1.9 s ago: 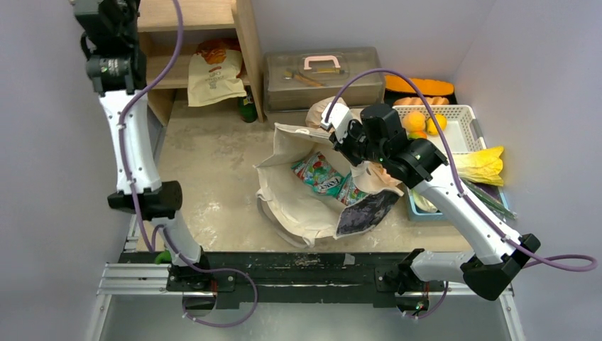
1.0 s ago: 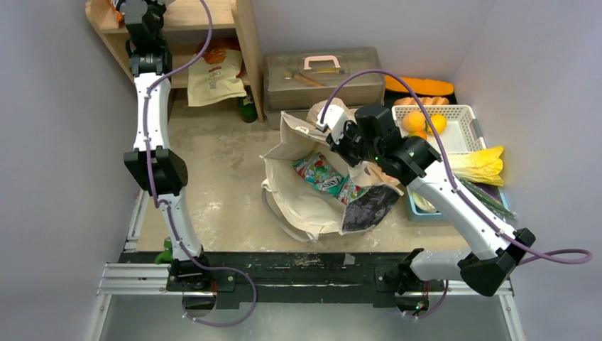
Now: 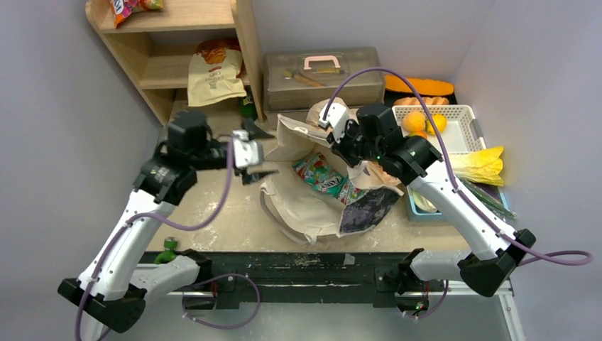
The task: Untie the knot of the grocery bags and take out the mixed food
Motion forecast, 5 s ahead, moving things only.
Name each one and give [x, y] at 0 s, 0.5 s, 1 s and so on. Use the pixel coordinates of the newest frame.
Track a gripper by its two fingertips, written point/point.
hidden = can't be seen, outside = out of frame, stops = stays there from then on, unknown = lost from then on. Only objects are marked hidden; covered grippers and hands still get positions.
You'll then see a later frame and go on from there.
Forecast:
teal candy packet: [319, 173] [322, 176] [323, 177] hidden [325, 166] [279, 132] hidden [202, 6] stops
robot's left gripper: [275, 139]/[279, 169] [318, 169]/[312, 192] [325, 177]/[316, 199] [327, 174]/[323, 184] [321, 166]/[321, 167] [281, 145]/[282, 146] outside outside outside outside/[210, 7] outside

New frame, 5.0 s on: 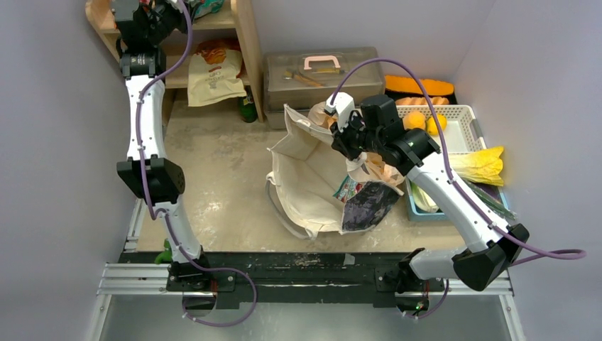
beige canvas tote bag: [326, 178] [324, 179] [318, 183] [312, 192] [309, 194] [308, 193] [308, 190] [309, 191] [309, 189] [319, 177] [318, 179]
teal candy packet: [353, 190] [351, 190] [347, 188] [341, 187] [338, 185] [337, 190] hidden hidden [336, 184] [324, 177] [302, 180]
robot's left gripper: outside outside/[193, 0] [226, 84]/[241, 110] [277, 205]/[274, 222] [294, 188]/[297, 203] [313, 183]/[325, 196] [321, 182]/[337, 191] [319, 189]/[335, 199] [328, 192]/[328, 192] [305, 181]/[305, 182] [278, 189]/[279, 190]
robot's right gripper: [332, 146]/[332, 146] [332, 146]/[332, 146] [329, 150]/[329, 150] [307, 157]/[307, 157] [310, 146]/[310, 146] [310, 140]/[310, 140] [313, 139]/[313, 139] [317, 140]/[317, 140] [318, 140]/[318, 140] [334, 131]/[334, 131] [336, 135]/[336, 135]

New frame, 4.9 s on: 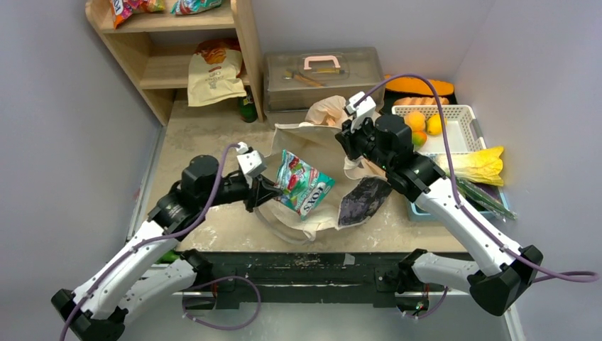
teal candy packet: [304, 184] [289, 158] [253, 42] hidden hidden hidden hidden [172, 1] stops
robot's left gripper: [281, 189]/[281, 190] [263, 164]/[263, 165] [233, 58]/[233, 58] outside outside outside outside [225, 151]/[245, 154] [270, 181]/[272, 182] [263, 147]/[263, 147] [252, 172]/[268, 184]
robot's right gripper: [336, 135]/[336, 135] [337, 135]/[337, 135] [337, 135]/[337, 135] [334, 135]/[334, 135] [331, 133]/[331, 133] [330, 134]/[330, 134] [332, 135]/[332, 135] [329, 136]/[329, 136] [326, 138]/[326, 138] [318, 139]/[318, 139] [316, 140]/[316, 140]

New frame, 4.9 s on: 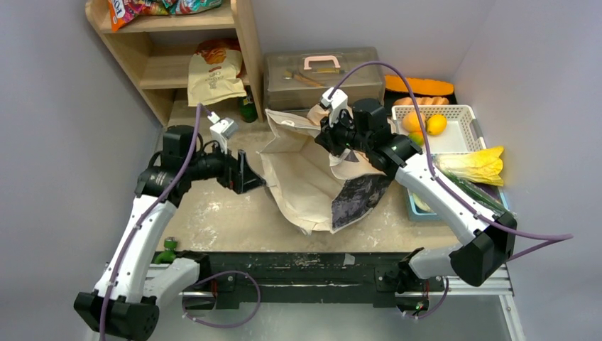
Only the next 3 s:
beige canvas tote bag: [322, 173] [322, 173] [308, 162] [303, 157] stops
robot's left gripper: [249, 170]/[265, 181] [271, 195]/[288, 198] [276, 177]/[276, 177] [257, 150]/[267, 151] [242, 138]/[263, 143] [219, 114]/[245, 121] [171, 113]/[199, 109]
robot's right gripper: [316, 140]/[316, 140] [317, 140]/[317, 140] [319, 140]/[319, 140] [308, 149]/[326, 134] [309, 124]/[333, 105] [310, 107]/[334, 87] [373, 83]/[402, 78]

